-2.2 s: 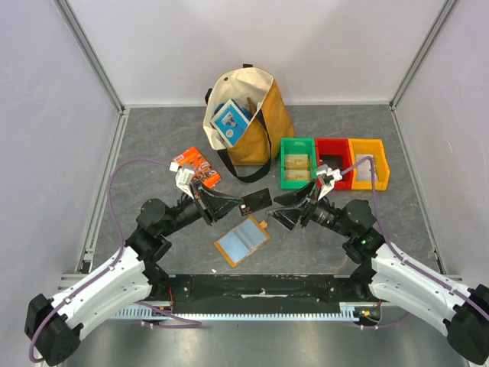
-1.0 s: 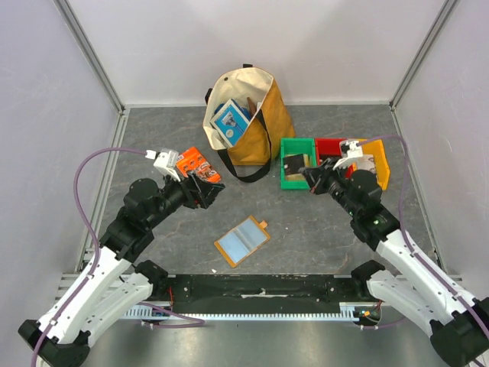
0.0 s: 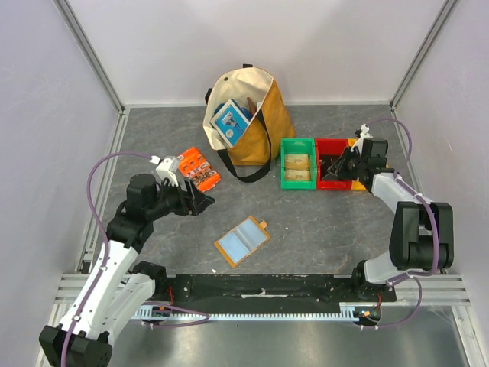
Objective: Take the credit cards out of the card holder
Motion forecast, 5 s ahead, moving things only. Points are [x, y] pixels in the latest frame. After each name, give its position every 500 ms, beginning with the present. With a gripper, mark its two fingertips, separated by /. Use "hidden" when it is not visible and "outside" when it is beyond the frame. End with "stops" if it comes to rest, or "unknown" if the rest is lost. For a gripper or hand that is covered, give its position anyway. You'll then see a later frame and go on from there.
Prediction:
tan card holder with clear sleeves: [242, 241] [242, 241] [242, 241] [242, 241] [242, 241] [242, 241] [241, 242] [240, 242] [237, 244] [235, 246] [233, 248]
robot's left gripper: [198, 197]/[213, 199] [206, 211]/[218, 210] [229, 227]/[241, 226] [231, 238]/[239, 237] [230, 244]/[237, 244] [230, 244]/[237, 243] [228, 243]/[235, 242] [217, 230]/[225, 229] [225, 244]/[232, 243] [227, 245]/[233, 244] [223, 238]/[230, 237]
robot's right gripper: [330, 170]/[330, 170] [329, 160]/[346, 165] [273, 194]/[286, 189] [251, 231]/[262, 226] [253, 236]/[261, 232] [253, 239]/[258, 235] [239, 246]/[242, 244] [236, 250]/[244, 242] [248, 241]/[259, 233] [246, 243]/[251, 239] [234, 247]/[237, 244]

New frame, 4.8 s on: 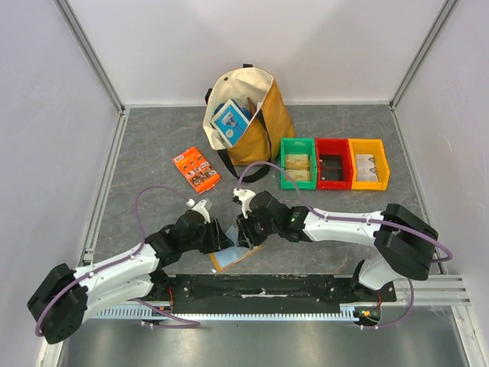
tan card holder with clear sleeves: [233, 248] [233, 248] [233, 248] [233, 248] [236, 246] [241, 242] [245, 237] stops
silver credit card: hidden hidden [224, 252] [224, 252] [227, 249] [232, 245] [236, 240] stops
gold credit card: hidden hidden [243, 243] [243, 243] [246, 241] [250, 236] [255, 232] stops
robot's left gripper: [226, 244]/[233, 243] [212, 229]/[220, 228] [219, 244]/[222, 243] [222, 248]/[223, 248] [223, 248]/[224, 247] [222, 248]/[226, 247] [226, 245]/[227, 244] [226, 241]/[226, 241] [221, 233]/[225, 232] [228, 237]/[228, 237] [229, 239]/[229, 239]
robot's right gripper: [237, 244]/[241, 241] [224, 258]/[228, 253] [229, 242]/[233, 239] [231, 245]/[233, 243] [234, 244]/[234, 244] [244, 232]/[244, 232] [245, 231]/[246, 231] [245, 232]/[246, 232] stops

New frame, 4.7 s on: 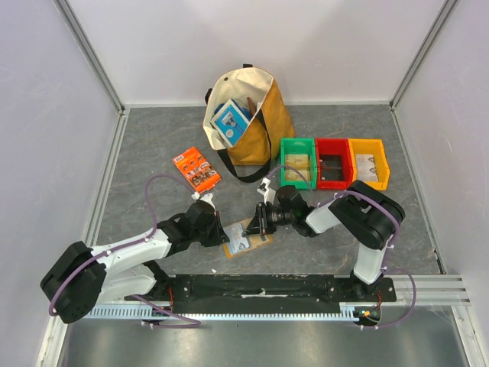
silver credit card: [237, 239] [238, 238] [239, 237] [240, 238] [241, 238] [241, 237] [243, 236] [244, 236] [246, 235] [255, 229] [264, 210]
robot's left gripper: [228, 239]/[228, 239] [229, 239]/[229, 239] [229, 238]/[229, 238] [230, 237]/[233, 236] [234, 239]/[234, 239] [234, 239]/[234, 239] [234, 239]/[234, 239] [234, 239]/[234, 239] [234, 239]/[234, 239] [233, 239]/[233, 239] [229, 216]/[240, 218]
robot's right gripper: [243, 235]/[244, 235] [243, 233]/[243, 233] [247, 232]/[247, 232] [248, 233]/[248, 233] [247, 233]/[247, 233] [247, 233]/[247, 233] [248, 232]/[248, 232] [252, 232]/[252, 232] [249, 232]/[249, 232] [258, 225]/[258, 225] [268, 207]/[268, 207]

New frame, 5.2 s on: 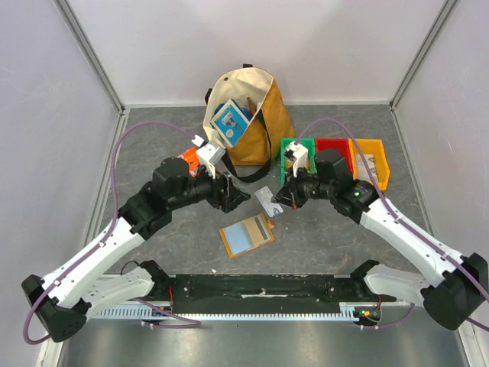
silver credit card: [268, 201] [270, 209] [261, 217] [250, 205] [243, 187] [247, 182] [250, 181] [286, 166] [344, 147] [370, 159] [366, 166]
robot's left gripper: [235, 183]/[250, 195] [259, 194]/[263, 209] [264, 209]/[264, 209] [246, 194]/[246, 194] [234, 181]/[234, 181] [234, 177]/[234, 177] [236, 177]/[236, 177] [217, 169]/[226, 167] [189, 175]/[210, 177] [182, 185]/[205, 188] [181, 185]/[204, 188]
robot's right gripper: [272, 199]/[272, 199] [271, 206]/[271, 206] [266, 212]/[266, 212] [268, 206]/[280, 186] [259, 199]/[266, 193] [252, 190]/[255, 184] [249, 182]/[249, 182] [282, 164]/[282, 164] [352, 147]/[352, 147] [372, 160]/[372, 160] [362, 166]/[362, 166]

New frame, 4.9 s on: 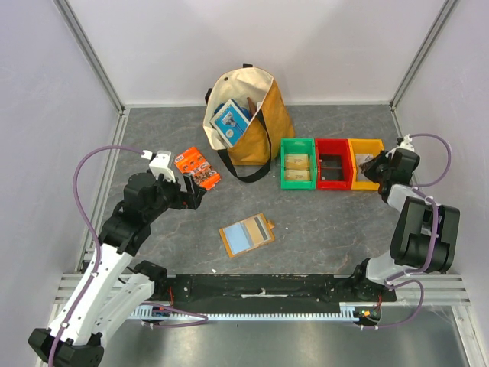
gold credit card: [258, 230] [258, 230] [258, 230] [258, 230] [258, 230] [257, 230] [256, 231] [254, 232] [249, 235] [244, 237] [243, 238]
robot's left gripper: [181, 185]/[204, 188] [182, 186]/[205, 189] [193, 190]/[213, 194] [227, 213]/[242, 216] [231, 229]/[244, 229] [229, 238]/[237, 238] [231, 239]/[234, 239] [231, 241]/[234, 241] [226, 240]/[233, 240] [226, 235]/[232, 235] [235, 242]/[236, 242]
robot's right gripper: [361, 165]/[361, 165] [364, 166]/[378, 176] [315, 163]/[329, 165] [259, 210]/[267, 208] [257, 226]/[263, 224] [258, 230]/[264, 227] [258, 230]/[264, 227] [254, 230]/[259, 228] [242, 238]/[246, 235] [246, 231]/[249, 229] [250, 235]/[253, 234]

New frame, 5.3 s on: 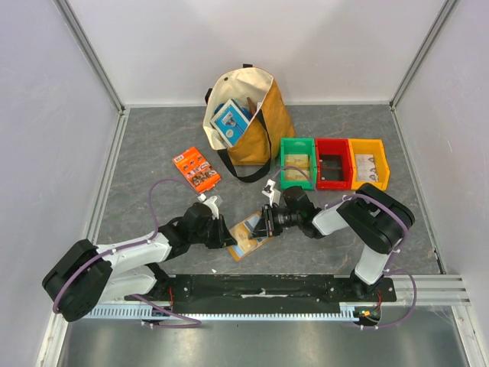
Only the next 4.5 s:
gold credit card: [244, 238] [244, 237] [247, 236] [246, 237] [247, 236] [247, 236] [250, 234] [266, 215] [263, 206] [258, 203]
robot's left gripper: [235, 242]/[236, 242] [235, 242]/[235, 242] [235, 242]/[235, 242] [238, 236]/[241, 236] [238, 242]/[238, 242] [238, 242]/[238, 242] [238, 242]/[238, 242] [231, 236]/[239, 236] [240, 213]/[250, 215] [251, 211]/[253, 212]
robot's right gripper: [250, 237]/[250, 237] [251, 235]/[251, 235] [255, 235]/[255, 235] [253, 236]/[253, 236] [254, 235]/[254, 235] [249, 230]/[251, 230] [252, 230]/[252, 230] [270, 209]/[270, 209] [269, 203]/[269, 203] [264, 200]/[264, 200]

